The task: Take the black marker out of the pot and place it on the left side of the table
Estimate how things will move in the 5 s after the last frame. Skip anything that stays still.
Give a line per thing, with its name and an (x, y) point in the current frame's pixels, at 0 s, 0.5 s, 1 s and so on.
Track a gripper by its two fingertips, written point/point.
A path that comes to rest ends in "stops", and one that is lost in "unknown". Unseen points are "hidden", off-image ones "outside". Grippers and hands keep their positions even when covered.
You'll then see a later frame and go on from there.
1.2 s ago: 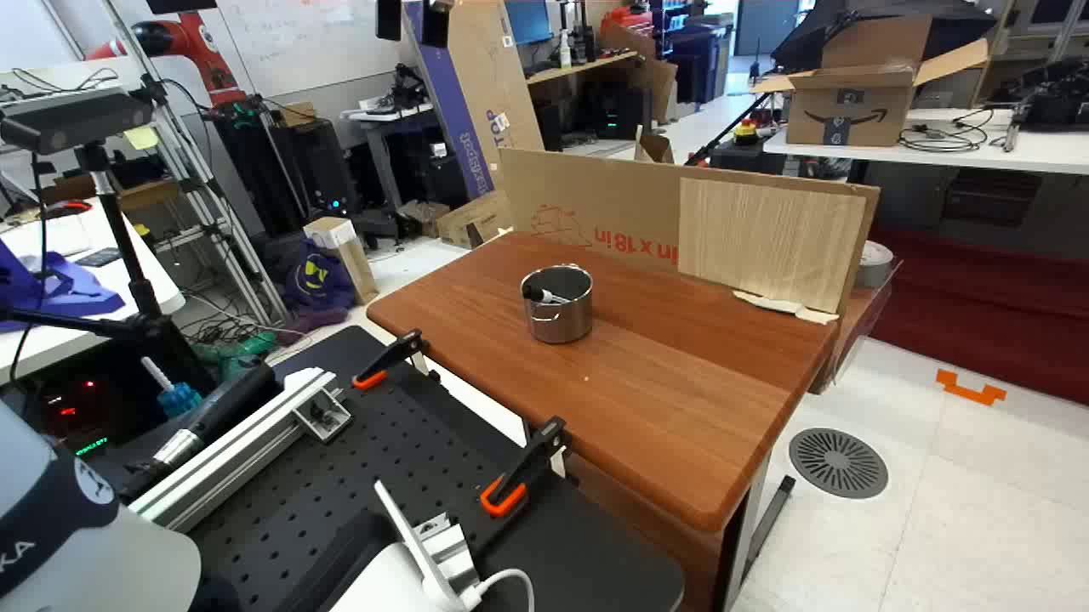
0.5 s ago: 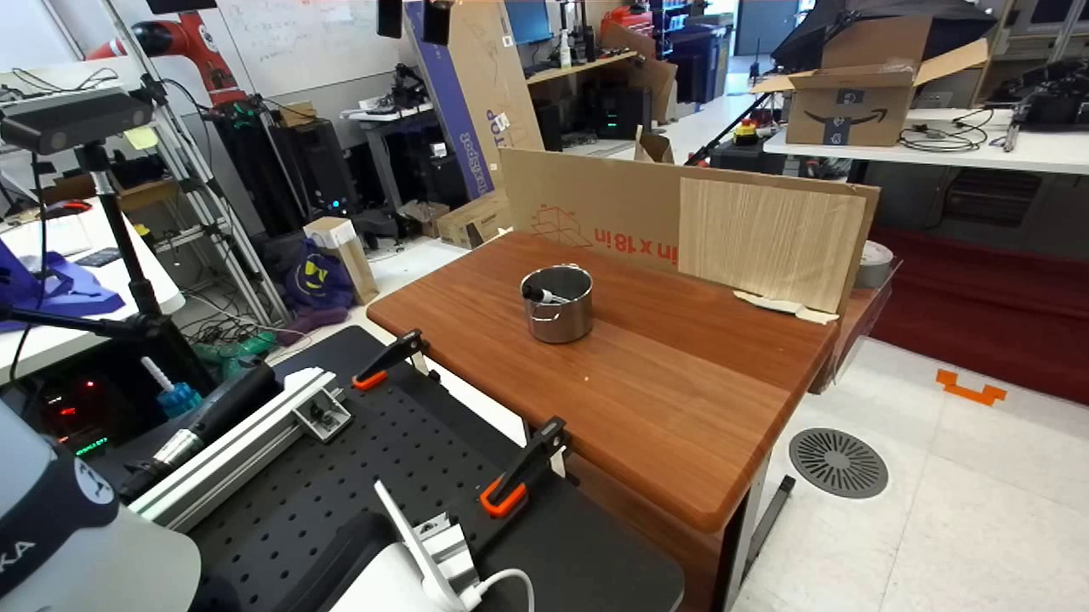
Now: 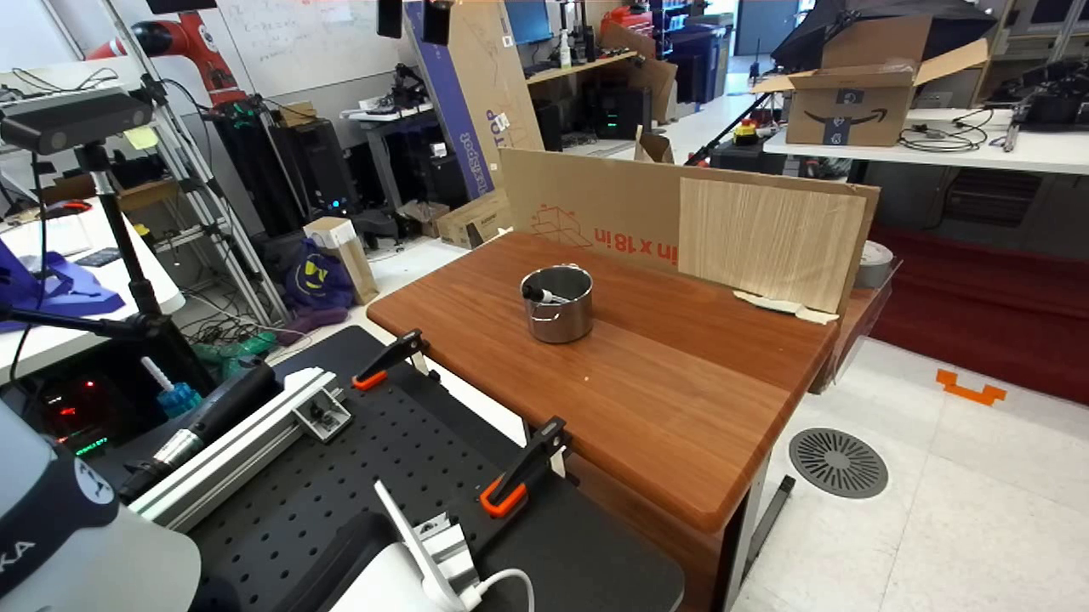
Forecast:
gripper: (435, 42)/(392, 37) (434, 43)/(392, 38) (438, 65)/(397, 60) (469, 125)/(432, 117) (497, 177)/(457, 172) (521, 220)/(478, 214) (535, 258)/(491, 248) (539, 286)/(496, 275) (548, 305)/(505, 291) (538, 303)/(519, 297) (530, 302)/(521, 299)

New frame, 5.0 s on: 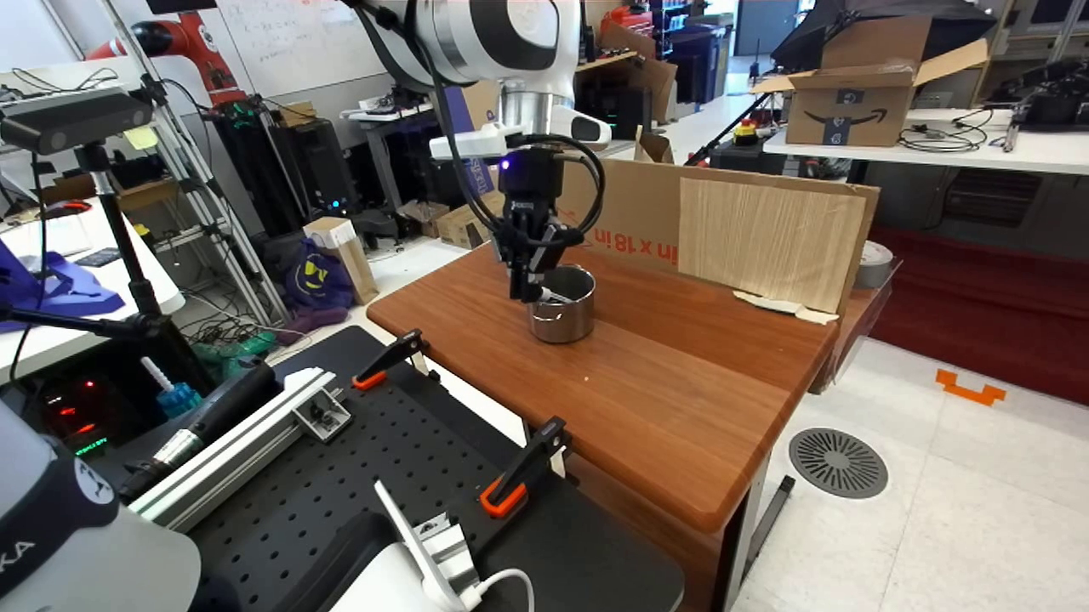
marker with black cap: (550, 297) (551, 290) (553, 283) (539, 260) (522, 233) (508, 215) (505, 228) (502, 241) (500, 253) (502, 262) (506, 265)
gripper: (530, 302)/(521, 299) (531, 300)/(522, 297) (536, 284)/(527, 282) (536, 259)/(526, 257) (513, 217)/(503, 217) (484, 203)/(475, 204) (473, 213)/(465, 213) (485, 232)/(477, 232) (484, 259)/(476, 259) (488, 281)/(480, 280) (490, 285)/(483, 284)

